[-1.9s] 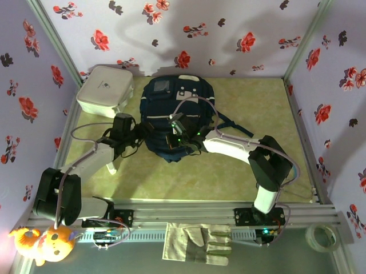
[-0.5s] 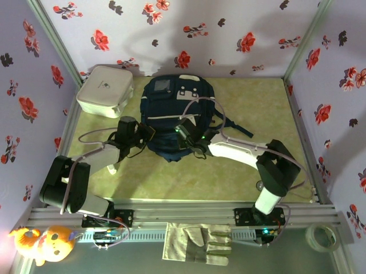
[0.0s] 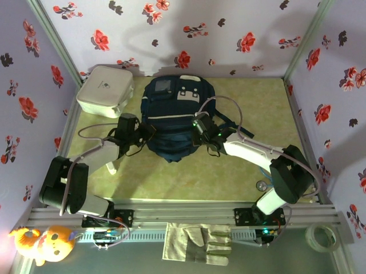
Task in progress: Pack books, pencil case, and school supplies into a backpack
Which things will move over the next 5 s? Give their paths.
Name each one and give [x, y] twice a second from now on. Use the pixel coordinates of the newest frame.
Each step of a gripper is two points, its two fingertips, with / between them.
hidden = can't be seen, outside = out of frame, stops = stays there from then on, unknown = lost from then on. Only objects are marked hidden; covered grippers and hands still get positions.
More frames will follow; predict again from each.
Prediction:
navy blue backpack: [178, 115] [170, 114] [169, 114] [170, 115] stops
right gripper: [192, 137]/[193, 140] [168, 140]/[169, 143] [166, 140]/[167, 143] [176, 136]/[177, 139] [185, 133]/[186, 136] [192, 127]/[193, 130] [197, 119]/[197, 122] [191, 121]/[192, 126] [182, 126]/[183, 132] [173, 131]/[174, 139] [175, 134]/[177, 140]

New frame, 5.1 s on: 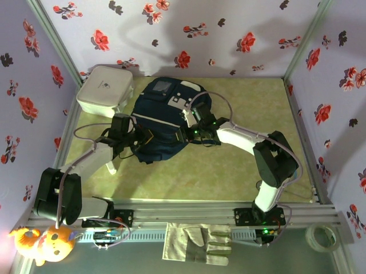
navy blue backpack: [170, 118] [171, 118] [173, 118] [174, 118] [173, 118] [173, 118] [173, 118] [173, 118] [175, 119] [182, 121] [194, 121]
left gripper: [150, 133]/[151, 136] [152, 134]/[153, 137] [156, 135]/[157, 138] [161, 134]/[162, 138] [167, 134]/[168, 140] [171, 135]/[171, 142] [174, 137]/[175, 144] [175, 138]/[176, 143] [172, 140]/[173, 143] [174, 140]/[174, 143] [183, 138]/[182, 141]
right gripper: [176, 134]/[178, 140] [175, 140]/[177, 146] [172, 145]/[175, 150] [176, 138]/[178, 145] [187, 125]/[186, 134] [187, 124]/[186, 131] [188, 122]/[186, 129] [185, 125]/[184, 129] [190, 125]/[188, 128] [199, 124]/[198, 127] [215, 125]/[213, 128]

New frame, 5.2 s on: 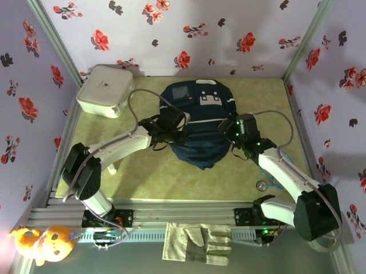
white stapler: [109, 162] [109, 162] [109, 162] [109, 162] [109, 162] [109, 162] [109, 162] [109, 162] [111, 160] [117, 155] [130, 147]
left gripper: [186, 138]/[185, 140] [194, 141]/[193, 144] [194, 140]/[193, 143] [194, 141]/[193, 144] [187, 139]/[186, 141] [178, 126]/[177, 128] [165, 120]/[164, 128] [121, 150]/[130, 149] [113, 155]/[123, 153] [116, 152]/[125, 150] [128, 145]/[135, 143]
right gripper: [221, 125]/[219, 128] [222, 128]/[220, 131] [223, 124]/[221, 127] [220, 123]/[218, 126] [219, 123]/[217, 126] [213, 122]/[212, 124] [201, 122]/[200, 124] [206, 117]/[204, 123] [202, 115]/[201, 124] [202, 115]/[202, 125] [201, 121]/[204, 132]

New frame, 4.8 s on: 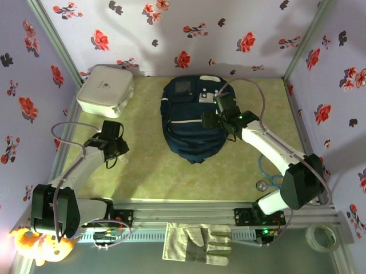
navy blue backpack: [198, 117] [198, 117] [198, 117] [198, 117] [189, 119] [185, 120] [185, 122] [192, 125] [197, 127] stops
white stapler: [120, 152] [140, 144] [144, 142] [144, 141] [154, 128] [165, 120] [176, 115] [186, 121] hidden hidden hidden
left gripper: [118, 150]/[125, 148] [137, 141]/[143, 140] [141, 139]/[147, 138] [141, 138]/[148, 137] [151, 124]/[155, 127] [157, 114]/[161, 120] [159, 110]/[163, 117] [151, 117]/[155, 124] [155, 117]/[158, 124] [166, 125]/[163, 134] [170, 132]/[166, 138]
right gripper: [202, 115]/[203, 126] [199, 130]/[206, 138] [202, 133]/[207, 136] [202, 126]/[205, 128] [185, 120]/[187, 122] [179, 117]/[182, 120] [181, 117]/[183, 120] [195, 127]/[196, 130] [202, 131]/[204, 139] [207, 124]/[207, 135] [210, 125]/[209, 132]

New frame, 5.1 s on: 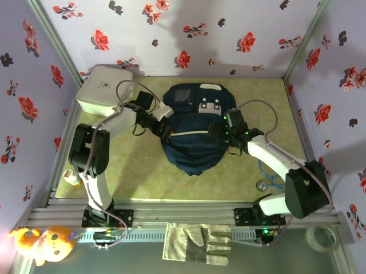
navy blue backpack: [197, 127] [193, 122] [190, 120] [188, 119] [187, 119] [187, 119] [186, 119] [186, 119] [185, 121] stops
left gripper: [170, 133]/[166, 139] [174, 138]/[172, 141] [173, 142]/[172, 145] [173, 144]/[172, 147] [172, 145]/[170, 148] [172, 147]/[168, 151] [172, 147]/[169, 151] [173, 149]/[171, 152] [180, 154]/[178, 157] [182, 153]/[180, 157] [173, 146]/[172, 151]
right gripper: [210, 126]/[209, 132] [206, 119]/[206, 122] [209, 114]/[207, 119] [211, 114]/[209, 121] [209, 128]/[207, 136] [202, 129]/[200, 136] [200, 130]/[199, 134] [200, 130]/[199, 133] [200, 129]/[198, 132] [195, 131]/[194, 135] [185, 138]/[183, 142]

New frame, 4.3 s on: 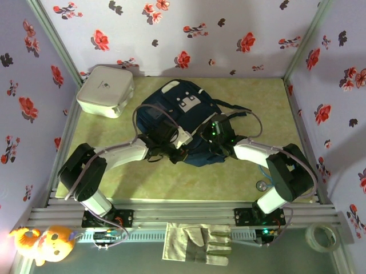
left gripper: [185, 156]/[183, 159] [176, 149]/[175, 153] [168, 141]/[168, 147] [162, 135]/[163, 142] [167, 133]/[168, 139] [172, 130]/[173, 136] [174, 130]/[175, 134] [173, 131]/[174, 134] [171, 131]/[172, 134] [171, 130]/[172, 133] [172, 125]/[172, 128]
right gripper: [200, 129]/[198, 132] [189, 135]/[187, 139] [178, 141]/[176, 146] [170, 146]/[167, 152] [169, 147]/[166, 152] [168, 147]/[166, 151] [175, 147]/[173, 151] [188, 144]/[188, 152] [192, 143]/[196, 154] [198, 145]/[201, 152] [202, 149]/[203, 153]

